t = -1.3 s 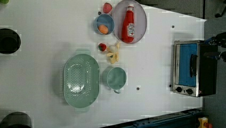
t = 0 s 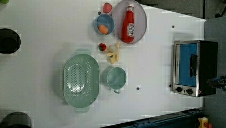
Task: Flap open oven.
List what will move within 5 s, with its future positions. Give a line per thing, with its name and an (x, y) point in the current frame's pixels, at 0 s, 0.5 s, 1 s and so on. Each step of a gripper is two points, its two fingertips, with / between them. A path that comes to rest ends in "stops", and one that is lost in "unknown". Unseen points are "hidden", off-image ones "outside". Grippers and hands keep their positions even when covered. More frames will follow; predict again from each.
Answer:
blue oven door with black handle: (188, 65) (188, 65) (188, 65) (188, 65) (188, 65) (188, 65) (187, 65) (185, 65) (180, 65) (171, 64) (169, 64)
black robot gripper: (208, 84)/(207, 81) (211, 80)/(210, 78) (213, 74)/(211, 72) (206, 70)/(205, 68) (198, 69)/(197, 68) (193, 68)/(193, 67) (191, 68)/(191, 66) (186, 67)/(186, 66) (175, 66)/(175, 64) (162, 66)/(162, 64) (161, 66)/(160, 64)

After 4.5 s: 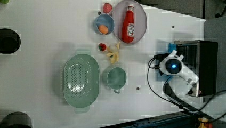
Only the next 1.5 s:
black robot gripper: (162, 66)/(162, 64) (161, 66)/(160, 64) (169, 64)/(168, 61) (180, 60)/(178, 58)

